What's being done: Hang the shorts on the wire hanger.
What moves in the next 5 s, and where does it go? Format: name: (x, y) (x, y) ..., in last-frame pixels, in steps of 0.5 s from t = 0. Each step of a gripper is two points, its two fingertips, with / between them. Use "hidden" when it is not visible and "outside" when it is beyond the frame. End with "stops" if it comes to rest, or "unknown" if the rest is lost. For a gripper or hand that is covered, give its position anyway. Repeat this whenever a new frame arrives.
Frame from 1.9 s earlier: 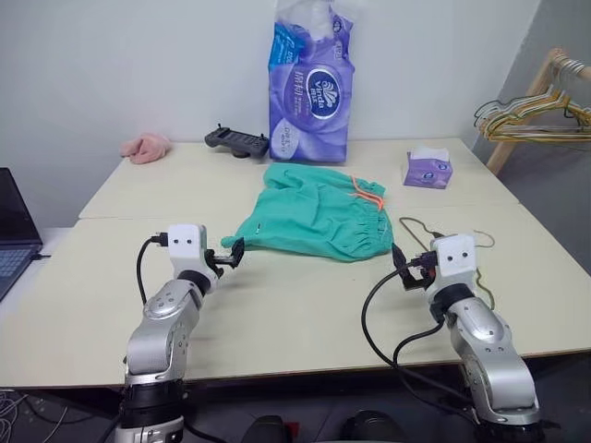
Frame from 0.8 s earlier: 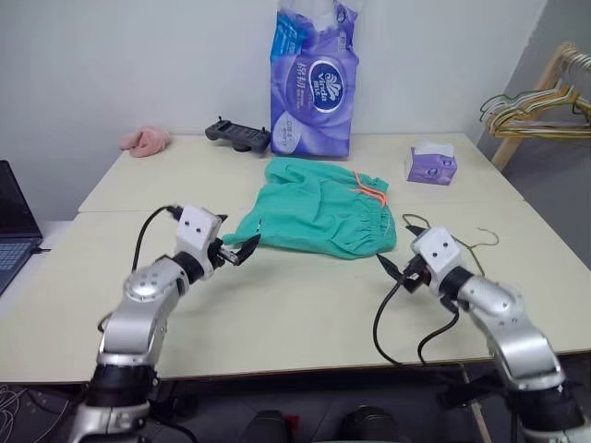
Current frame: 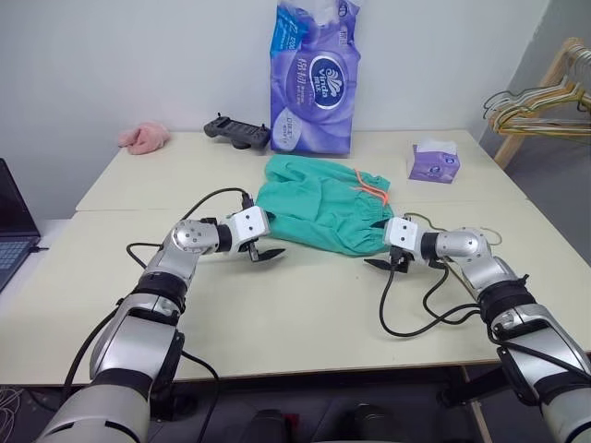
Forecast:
green shorts with orange drawstring: (320, 207) (317, 208) (320, 208) (319, 208) (305, 278) (282, 60) (251, 227) (263, 252) (286, 200) (293, 141) (292, 151)
left gripper: (276, 216)/(286, 249) (266, 224)/(277, 255) (271, 232)/(280, 255) (272, 241)/(275, 248) (232, 298)/(234, 303) outside (183, 307)/(185, 312) (193, 306)/(195, 311) (224, 185)/(225, 190) (202, 177)/(203, 182) (203, 171)/(204, 176)
right gripper: (364, 259)/(370, 225) (359, 258)/(366, 224) (366, 255)/(371, 232) (371, 246)/(373, 239) (385, 293)/(384, 289) (359, 18)/(357, 13) (336, 251)/(336, 247) (352, 281)/(351, 277) (368, 171)/(368, 167) (364, 160)/(364, 155) (364, 156)/(365, 151)

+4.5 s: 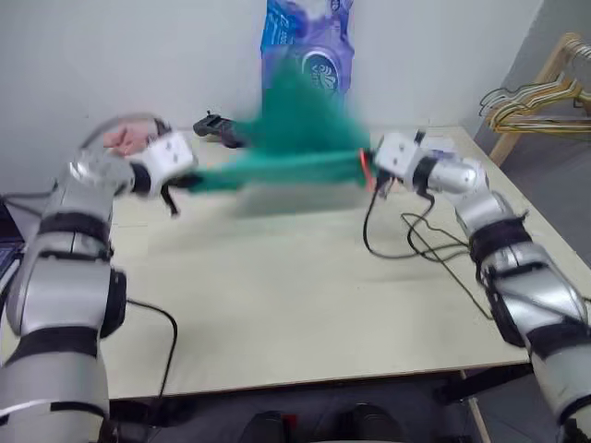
green shorts with orange drawstring: (293, 141) (292, 151) (291, 161) (297, 186) (295, 152) (293, 119) (289, 159) (278, 233) (277, 269) (276, 284) (277, 294)
left gripper: (202, 177)/(203, 182) (203, 171)/(204, 176) (204, 165)/(204, 170) (214, 196)/(215, 200) (207, 150)/(208, 155) (199, 105)/(201, 110) (207, 178)/(208, 182) (195, 301)/(196, 306) (190, 357)/(191, 362) (183, 385)/(183, 390) (180, 396)/(177, 407)
right gripper: (364, 160)/(364, 155) (364, 156)/(365, 151) (365, 152)/(366, 148) (365, 188)/(366, 185) (366, 148)/(368, 144) (368, 108)/(370, 104) (362, 166)/(363, 163) (359, 256)/(359, 253) (364, 313)/(364, 309) (367, 341)/(367, 337) (370, 363)/(368, 352)

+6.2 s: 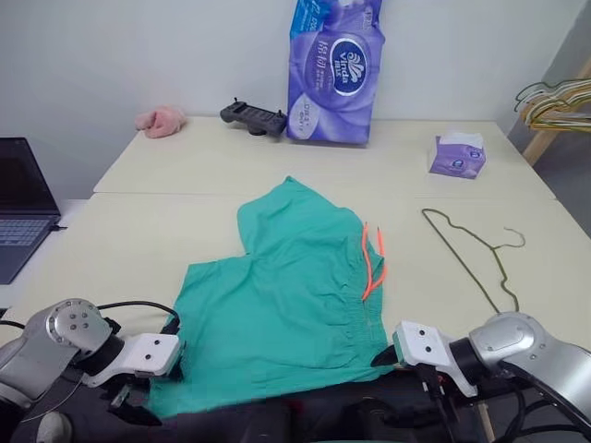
olive green wire hanger: (478, 255) (484, 258) (479, 254) (470, 249) (460, 246) (458, 240) (453, 204) (448, 169) (406, 150) (378, 143) (363, 147)
left gripper: (183, 377)/(163, 424) (220, 287)/(209, 331) (305, 193)/(322, 226) (383, 231)/(398, 273) (398, 244)/(410, 288) (387, 234)/(401, 275) (355, 185)/(374, 217) (323, 136)/(348, 160) (323, 163)/(339, 190) (334, 186)/(344, 212) (325, 182)/(332, 200)
right gripper: (385, 419)/(370, 365) (402, 361)/(393, 315) (398, 235)/(426, 214) (466, 255)/(501, 232) (474, 275)/(506, 251) (476, 268)/(500, 251) (490, 223)/(503, 212) (503, 178)/(506, 172) (462, 139)/(463, 133) (428, 118)/(429, 113) (420, 132)/(425, 115)

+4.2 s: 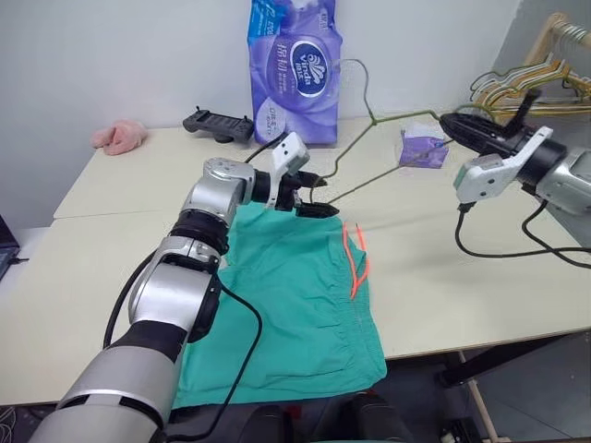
olive green wire hanger: (383, 140) (374, 144) (356, 149) (337, 153) (345, 170) (350, 177) (363, 185) (383, 197) (407, 223) (438, 289) (452, 327)
left gripper: (328, 182)/(340, 211) (338, 188)/(346, 212) (317, 178)/(322, 193) (296, 167)/(298, 173) (303, 171)/(304, 175) (310, 175)/(310, 179) (300, 166)/(301, 175) (281, 149)/(283, 169) (268, 157)/(272, 187) (283, 241)/(292, 281) (298, 281)/(307, 327)
right gripper: (440, 123)/(440, 117) (420, 115)/(421, 110) (420, 143)/(428, 118) (420, 171)/(435, 127) (412, 185)/(424, 144) (402, 183)/(412, 152) (411, 190)/(418, 168) (432, 206)/(436, 194) (457, 249)/(458, 246) (485, 372)/(486, 367) (507, 430)/(507, 424)

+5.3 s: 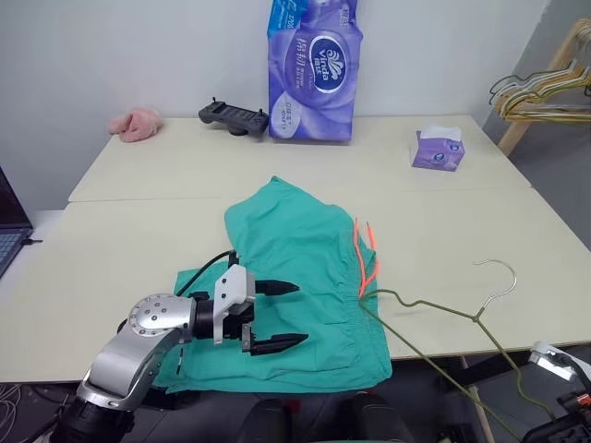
olive green wire hanger: (460, 341) (456, 338) (442, 333) (445, 325) (457, 329) (458, 344) (451, 343) (426, 338) (426, 335) (398, 290) (389, 278)
left gripper: (300, 288)/(309, 336) (298, 285)/(308, 331) (296, 280)/(306, 326) (292, 281)/(303, 326) (289, 284)/(299, 329) (290, 282)/(300, 328) (290, 282)/(300, 327) (288, 280)/(299, 324) (288, 280)/(298, 324) (287, 280)/(297, 326) (288, 274)/(297, 320)
right gripper: (523, 441)/(523, 436) (508, 439)/(508, 433) (486, 436)/(486, 431) (482, 427)/(482, 421) (493, 434)/(493, 429) (510, 441)/(510, 439) (502, 441)/(502, 437) (467, 440)/(467, 435) (464, 430)/(464, 426) (414, 376)/(414, 371) (405, 360)/(405, 355)

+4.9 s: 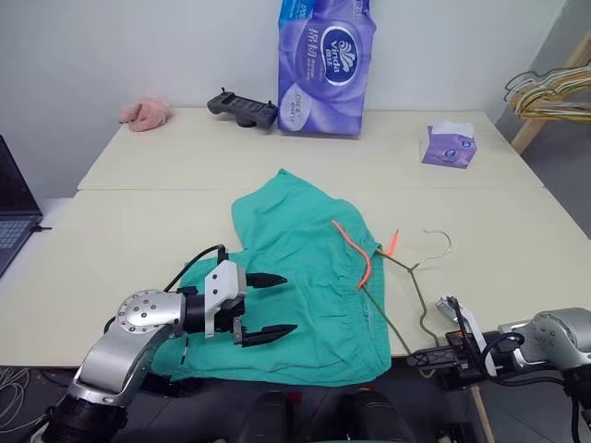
green shorts with orange drawstring: (282, 293) (284, 283) (292, 270) (292, 270) (289, 270) (283, 271) stops
olive green wire hanger: (392, 281) (389, 249) (392, 208) (377, 198) (357, 193) (339, 181) (327, 177) (318, 176) (310, 174) (301, 177) (301, 178)
left gripper: (288, 280)/(297, 326) (287, 248)/(295, 292) (286, 214)/(293, 256) (268, 140)/(279, 188) (267, 123)/(277, 172) (285, 150)/(288, 195) (288, 166)/(288, 196) (282, 176)/(281, 190) (289, 164)/(288, 189) (293, 174)/(292, 197) (287, 179)/(286, 195)
right gripper: (406, 362)/(406, 357) (402, 330)/(402, 325) (399, 287)/(399, 283) (403, 259)/(403, 256) (398, 235)/(399, 232) (387, 210)/(388, 206) (382, 193)/(383, 189) (377, 185)/(378, 181) (373, 181)/(374, 178) (367, 184)/(368, 180) (367, 184)/(368, 181)

